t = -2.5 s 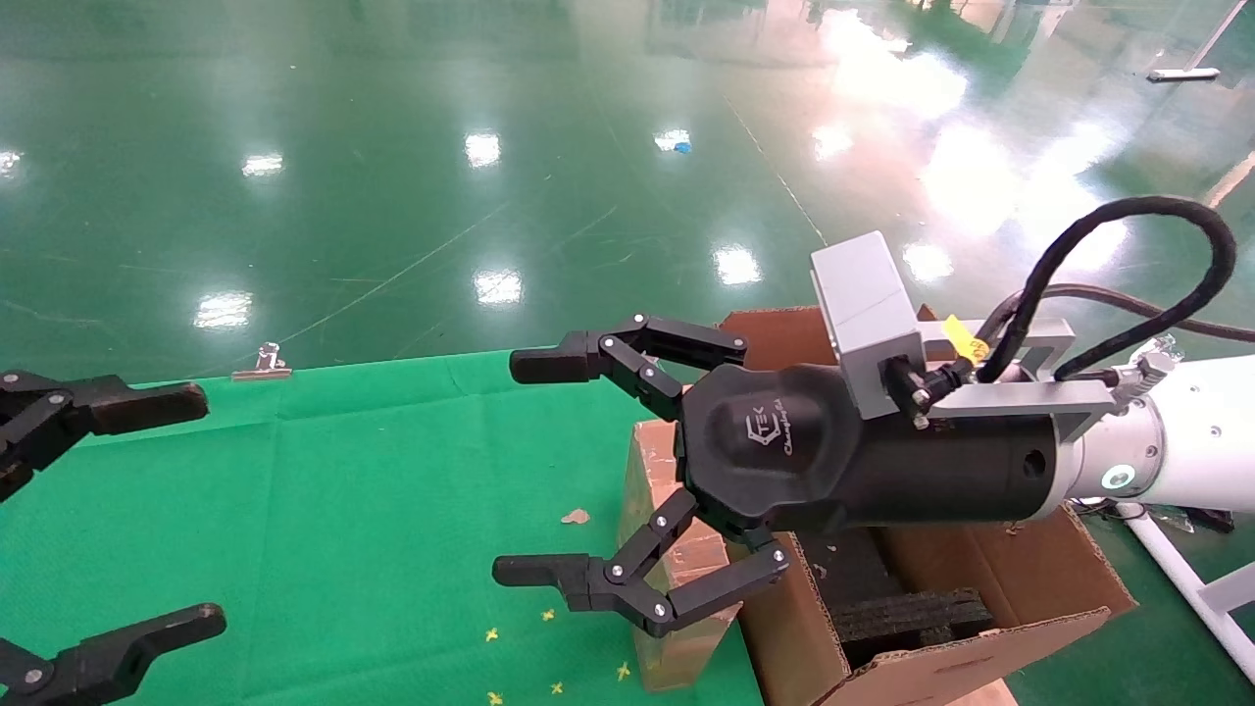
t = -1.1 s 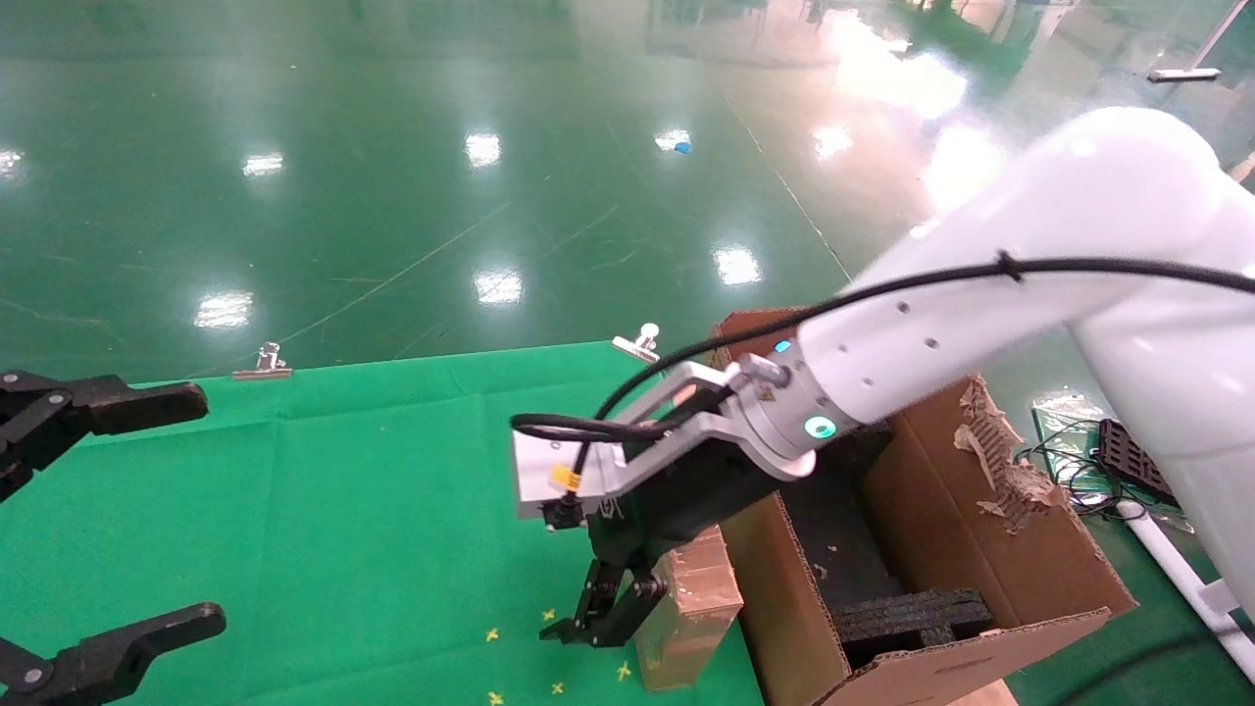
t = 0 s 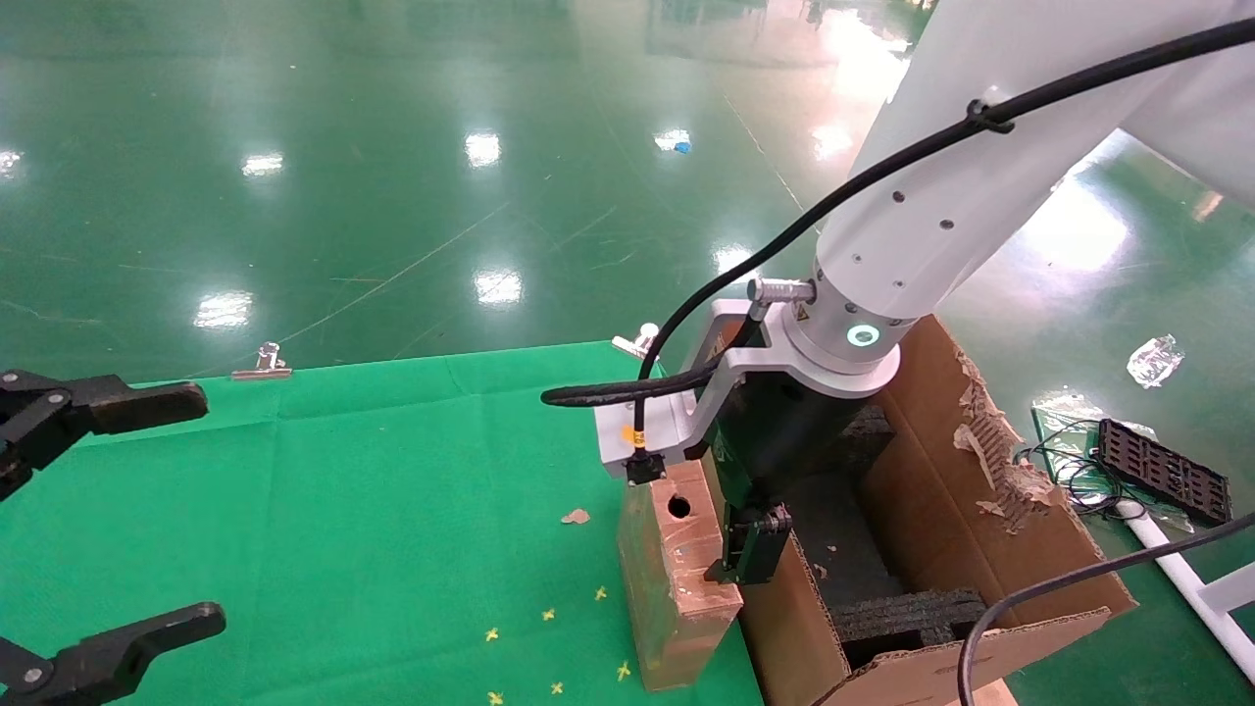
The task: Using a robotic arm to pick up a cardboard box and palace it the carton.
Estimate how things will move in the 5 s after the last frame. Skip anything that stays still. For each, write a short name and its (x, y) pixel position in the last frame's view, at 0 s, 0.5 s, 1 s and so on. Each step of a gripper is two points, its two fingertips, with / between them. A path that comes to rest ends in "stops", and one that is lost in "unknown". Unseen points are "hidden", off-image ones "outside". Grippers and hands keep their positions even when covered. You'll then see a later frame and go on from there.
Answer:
small taped cardboard box: (678, 553) (678, 553) (679, 553) (685, 530) (696, 424) (707, 319) (777, 320) (886, 392) (970, 455) (955, 486) (940, 505)
robot's left gripper: outside/(45, 496) outside/(45, 496) outside/(45, 496) outside/(47, 497) (77, 685)/(68, 510) (104, 626)/(98, 545) (109, 593)/(108, 571) (109, 589)/(108, 575) (106, 615)/(102, 553) (85, 671)/(77, 517) outside/(51, 499)
robot's right gripper: (704, 572)/(685, 479) (668, 540)/(705, 473) (654, 552)/(707, 505) (664, 565)/(713, 518) (683, 568)/(718, 533) (698, 428)/(713, 413) (859, 255)/(872, 247) (952, 386)/(966, 382) (977, 447)/(991, 445) (965, 493)/(979, 490) (945, 522)/(958, 520)

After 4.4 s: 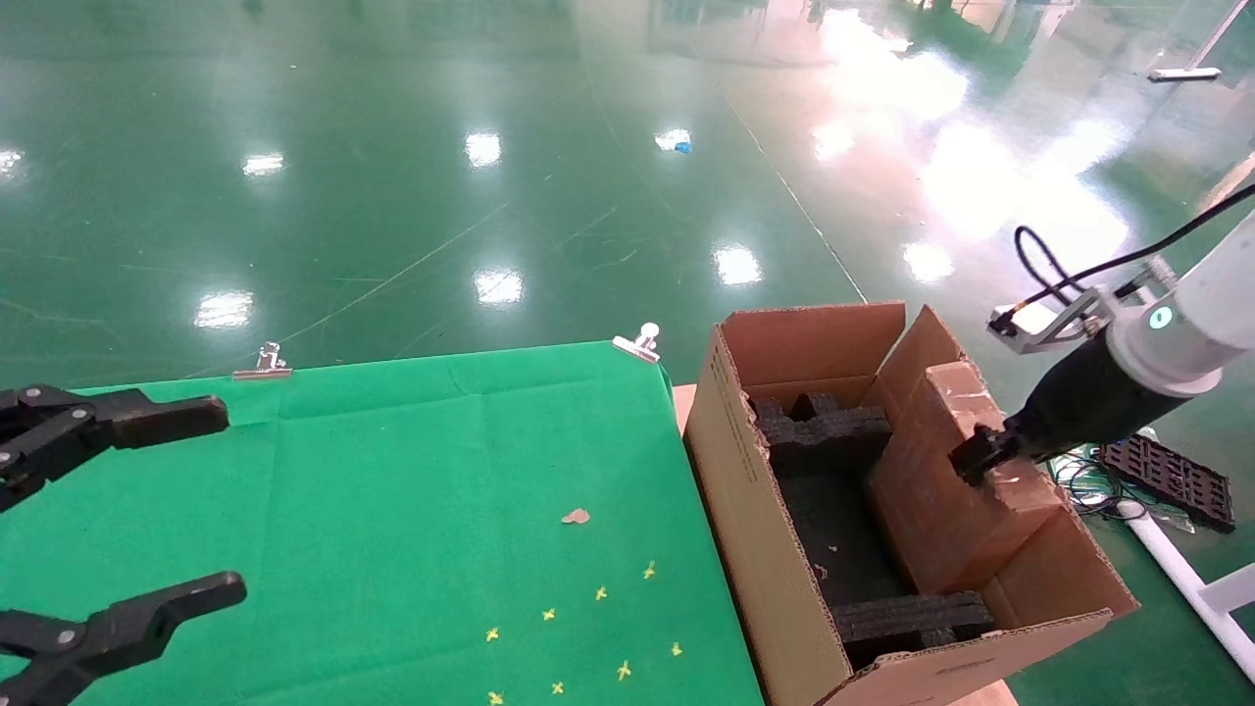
small taped cardboard box: (959, 481) (939, 506) (941, 502) (922, 523) (902, 543) stops
robot's left gripper: (91, 658)/(84, 524) outside/(54, 501) outside/(45, 496) stops
robot's right gripper: (969, 484)/(983, 481) (947, 521)/(960, 519) (951, 509)/(964, 506) (945, 506)/(970, 501) (922, 476)/(970, 465) (904, 336)/(965, 318) (862, 221)/(920, 199) (707, 286)/(750, 253) (595, 358)/(628, 304) (536, 441)/(557, 347) (523, 567)/(529, 410)

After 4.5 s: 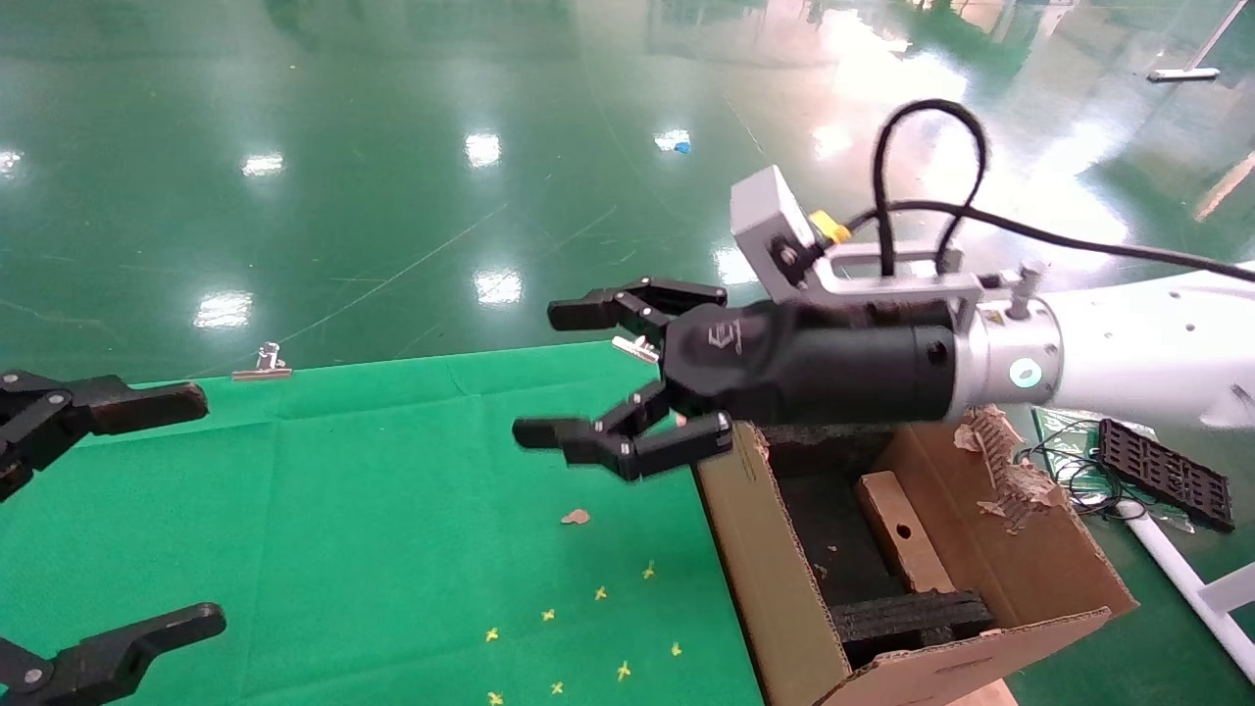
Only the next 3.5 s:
robot's right gripper: (536, 441)/(557, 347) (523, 567)/(529, 410) (524, 586)/(528, 420) (523, 575)/(529, 414) stops

